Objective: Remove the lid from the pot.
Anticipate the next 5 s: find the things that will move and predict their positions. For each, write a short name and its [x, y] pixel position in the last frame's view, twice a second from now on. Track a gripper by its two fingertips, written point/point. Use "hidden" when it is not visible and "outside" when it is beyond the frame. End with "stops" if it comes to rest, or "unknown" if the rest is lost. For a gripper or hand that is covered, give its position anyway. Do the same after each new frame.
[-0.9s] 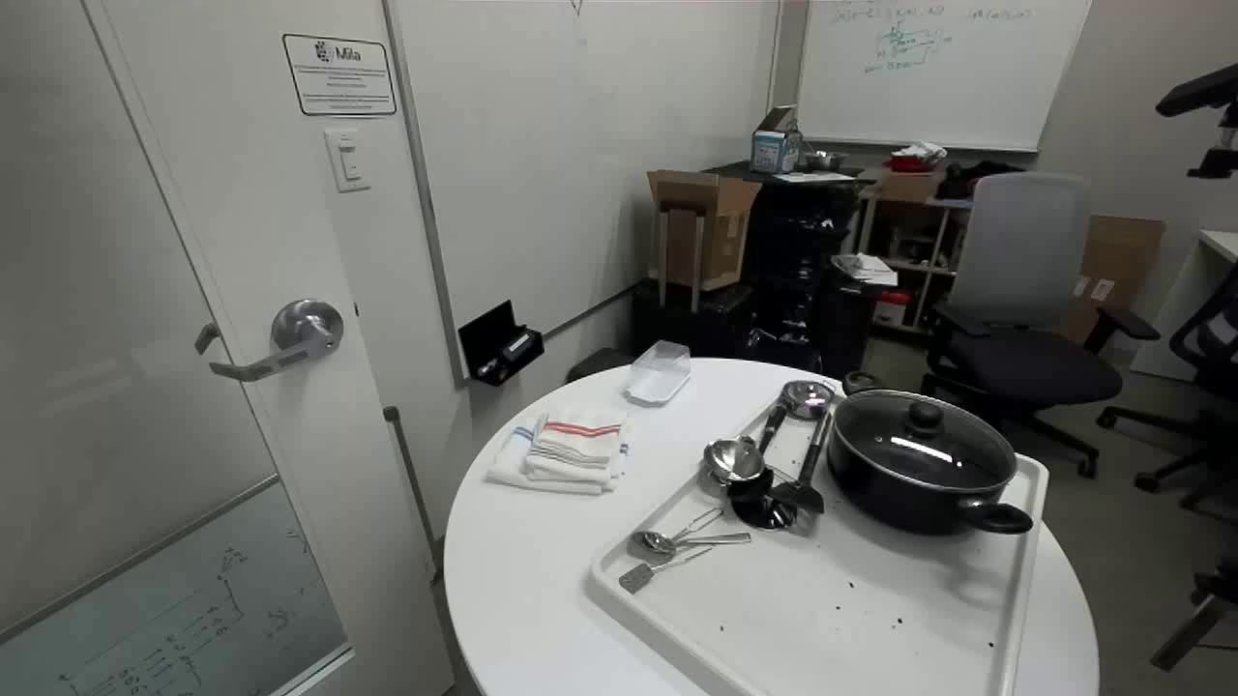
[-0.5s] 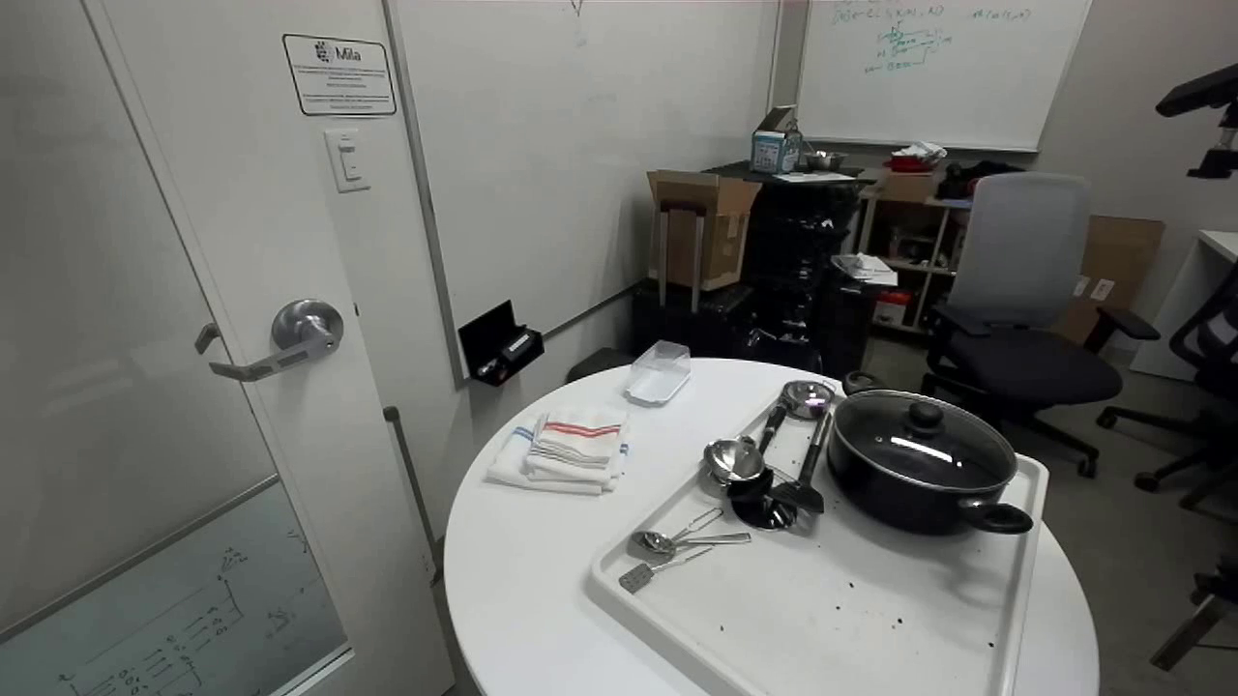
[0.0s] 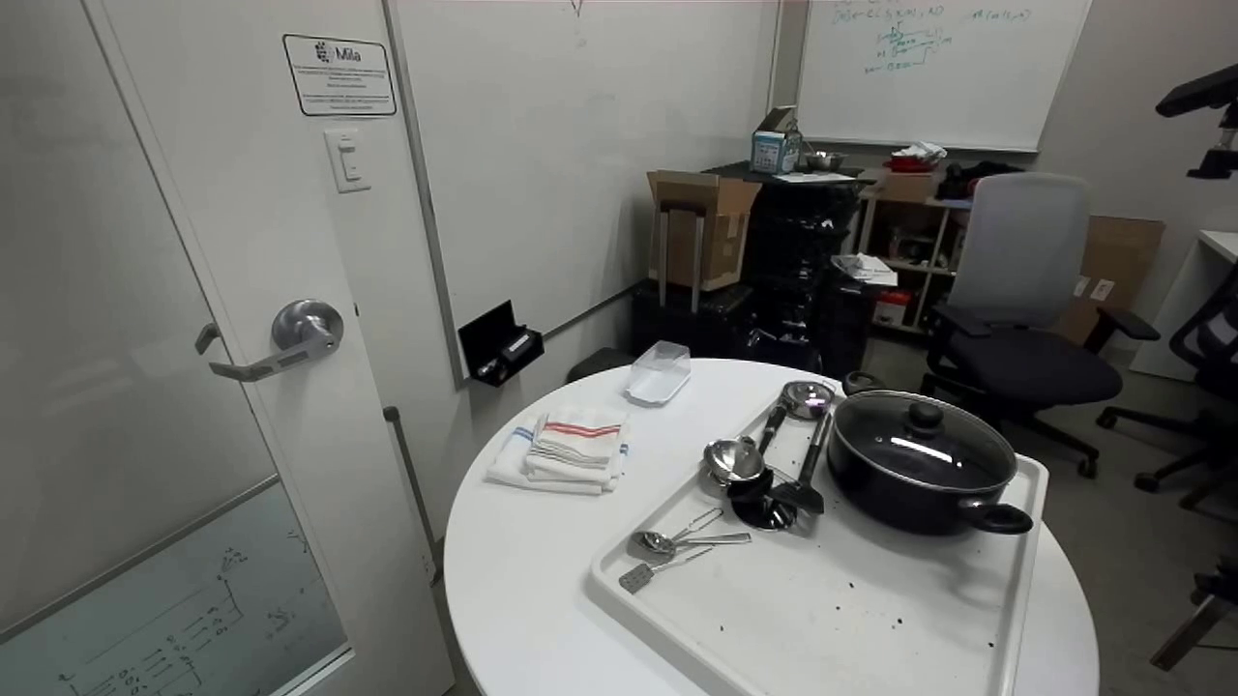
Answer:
gripper: outside [1181, 210]/[1167, 212] [1089, 250]/[1061, 260] [1020, 288]/[988, 303] [976, 332]/[942, 349] [956, 364]/[922, 383] [951, 385]/[917, 405] [947, 404]/[914, 425] [933, 412]/[912, 425] [930, 409]/[912, 420] [931, 402]/[913, 412]

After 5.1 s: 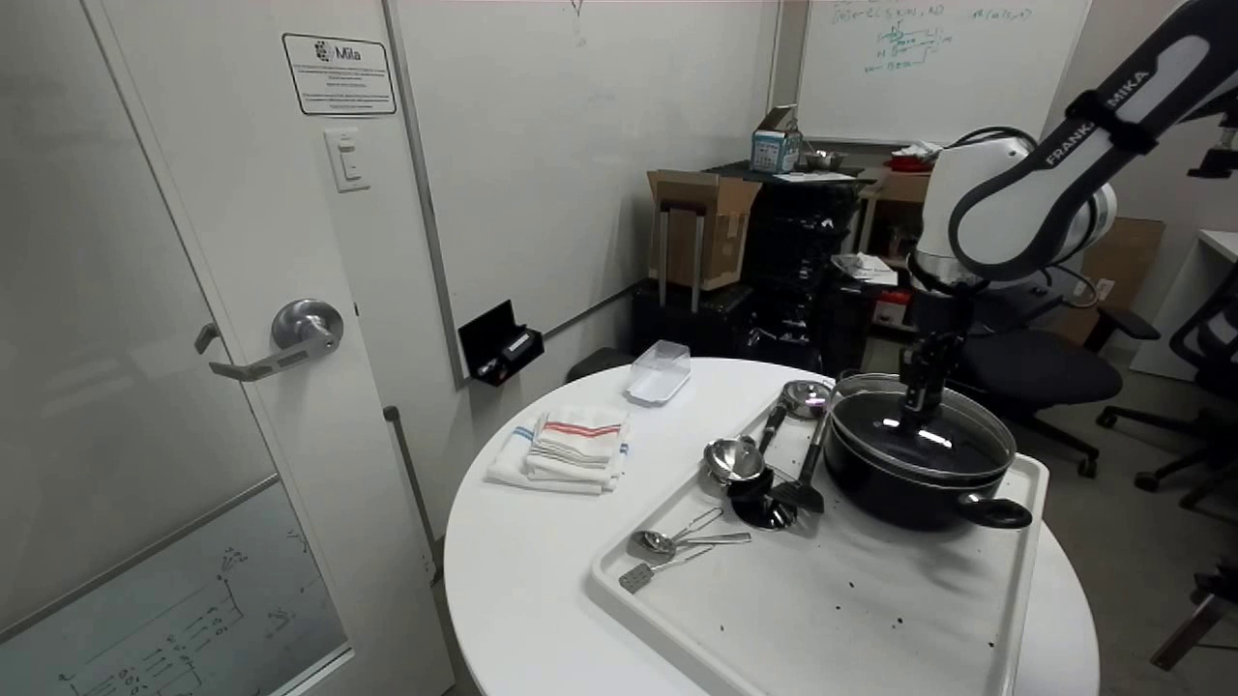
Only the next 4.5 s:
glass lid with black knob: [921, 423] [918, 449] [915, 476] [905, 529] [903, 539] [892, 567] [881, 594] [869, 608] [857, 614] [851, 617]
gripper: [931, 398]/[914, 409] [927, 404]/[912, 417] [916, 441]/[908, 462] [900, 486]/[898, 516] [900, 493]/[899, 525] [900, 528]/[902, 562] [876, 548]/[877, 581] [860, 578]/[861, 611] [848, 574]/[850, 607] [850, 561]/[855, 620]

